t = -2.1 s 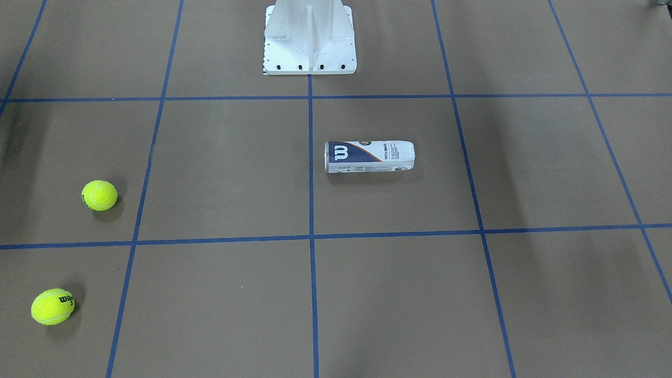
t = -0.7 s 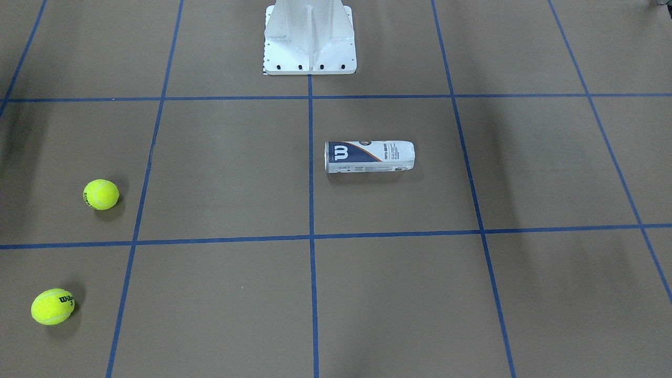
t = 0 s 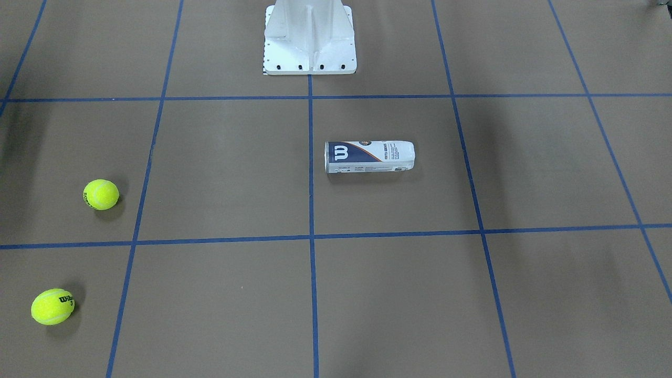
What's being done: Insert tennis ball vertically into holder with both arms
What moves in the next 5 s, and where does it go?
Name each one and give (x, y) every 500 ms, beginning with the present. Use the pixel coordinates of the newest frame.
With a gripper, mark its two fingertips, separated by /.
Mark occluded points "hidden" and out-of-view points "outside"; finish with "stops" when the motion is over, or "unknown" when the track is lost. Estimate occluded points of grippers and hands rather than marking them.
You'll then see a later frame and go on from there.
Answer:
robot's left gripper: outside outside/(651, 172) (644, 206)/(601, 183) (544, 215)/(511, 184) (437, 203)/(416, 167) (371, 187)/(360, 150) (342, 180)/(338, 147) (337, 169)/(336, 137) (331, 166)/(331, 134) (330, 170)/(330, 139) (330, 172)/(331, 142)

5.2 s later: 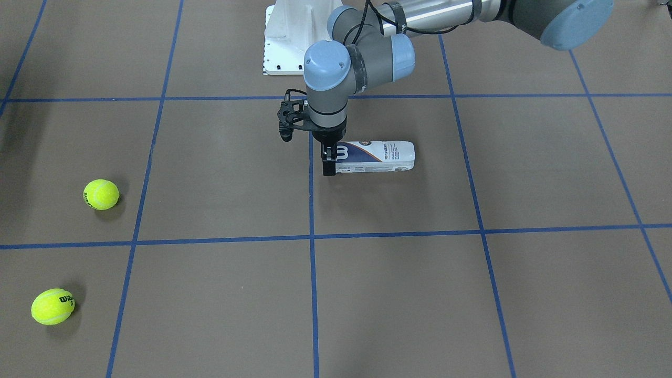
clear Wilson tennis ball can: (370, 156) (370, 156) (370, 156) (370, 156) (362, 158) (354, 159) (337, 160) (314, 160) (311, 158) (318, 154) (316, 152)
robot's left gripper: (330, 174)/(330, 144) (330, 177)/(330, 147) (330, 177)/(330, 147) (330, 177)/(331, 148) (330, 176)/(330, 150) (318, 174)/(318, 148) (285, 172)/(281, 145) (281, 166)/(270, 138) (309, 160)/(292, 131) (315, 154)/(297, 125) (307, 150)/(290, 122)
robot's right gripper: outside outside outside outside outside outside outside outside outside outside (17, 183)/outside

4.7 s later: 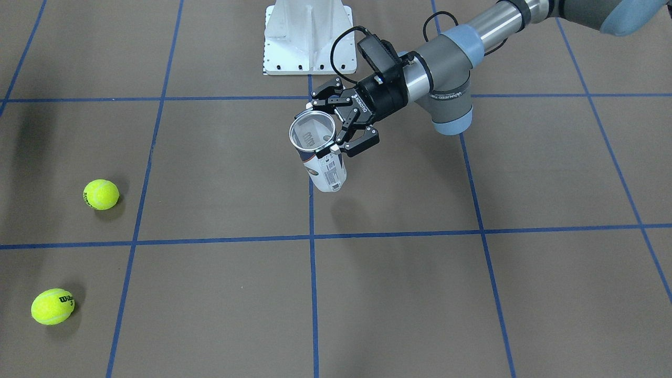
clear Wilson tennis ball can: (320, 153) (314, 151) (309, 148) (309, 148) (309, 148) (309, 148) (307, 145) stops
yellow tennis ball: (102, 194) (102, 194) (102, 194) (105, 195) (109, 196) (118, 194) (154, 181) (207, 157) (264, 127) (288, 114) (293, 111)
robot's left gripper: (313, 154)/(296, 124) (306, 148)/(288, 120) (308, 147)/(290, 119) (310, 148)/(292, 120) (310, 147)/(293, 120) (310, 147)/(293, 120) (306, 145)/(290, 117) stops
robot's right gripper: outside (37, 186)/outside (83, 195)/(47, 197) (123, 196)/(87, 196) (129, 194)/(96, 194) (132, 200)/(106, 199) (165, 191)/(136, 189) (237, 157)/(209, 154) (288, 127)/(259, 125) (309, 117)/(280, 115) (315, 113)/(286, 112)

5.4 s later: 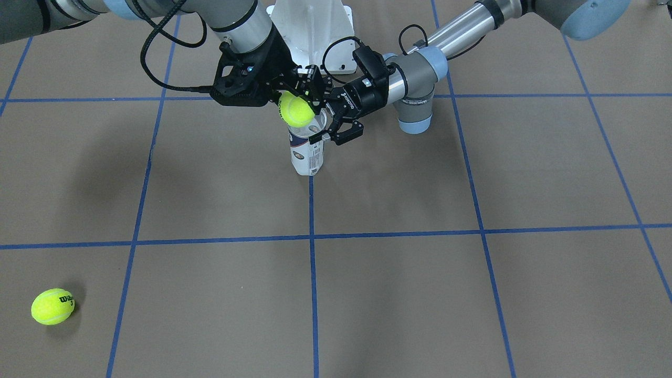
yellow tennis ball: (297, 109) (300, 107) (303, 105) (303, 104) (305, 115) (306, 133) (308, 152) (309, 161) stops
robot's right gripper: (318, 111)/(290, 110) (319, 109)/(291, 108) (320, 108)/(292, 107) (320, 107)/(292, 106) (324, 105)/(286, 105) (323, 102)/(284, 102) (279, 127)/(241, 122) (163, 219)/(120, 211) (72, 312)/(26, 303) (64, 330)/(18, 322) (63, 320)/(17, 313)

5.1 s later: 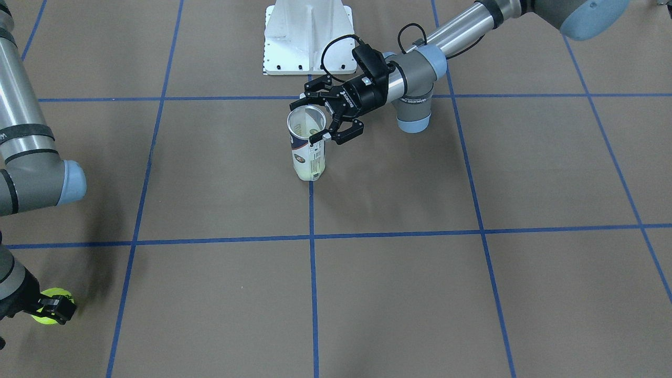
yellow tennis ball: (52, 307) (51, 307) (50, 307) (51, 307) (89, 259) (150, 181) (211, 122) (272, 98) (297, 92) (303, 96) (307, 122)
robot's right gripper: (63, 319)/(16, 313) (68, 317)/(22, 311) (72, 315)/(29, 310) (70, 314)/(36, 310) (83, 302)/(50, 297) (149, 204)/(118, 196) (242, 120)/(213, 113) (303, 100)/(274, 95) (316, 106)/(287, 100) (319, 109)/(290, 103) (324, 108)/(283, 100)

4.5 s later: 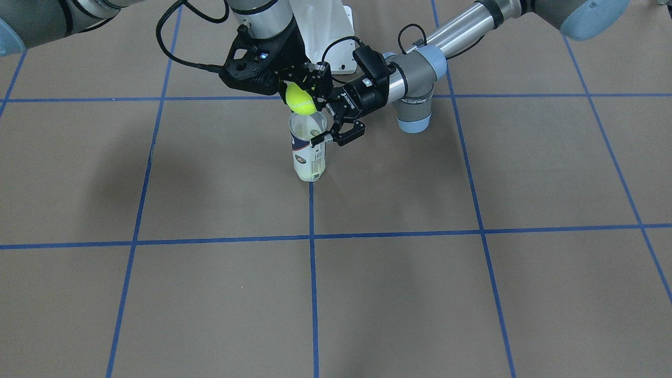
yellow tennis ball: (303, 97) (307, 123) (310, 142) stops
robot's left gripper: (310, 142)/(292, 113) (310, 142)/(292, 113) (310, 141)/(291, 112) (324, 126)/(303, 94) (400, 106)/(372, 74) (505, 167)/(460, 142) (588, 221)/(536, 206) (647, 223)/(599, 213) outside/(646, 210) outside/(668, 188) outside
robot's right gripper: (319, 109)/(290, 103) (324, 108)/(283, 100) (323, 108)/(283, 100) (312, 115)/(272, 106) (251, 144)/(211, 133) (140, 185)/(95, 175) (58, 206)/(10, 200) (22, 197)/outside outside outside outside

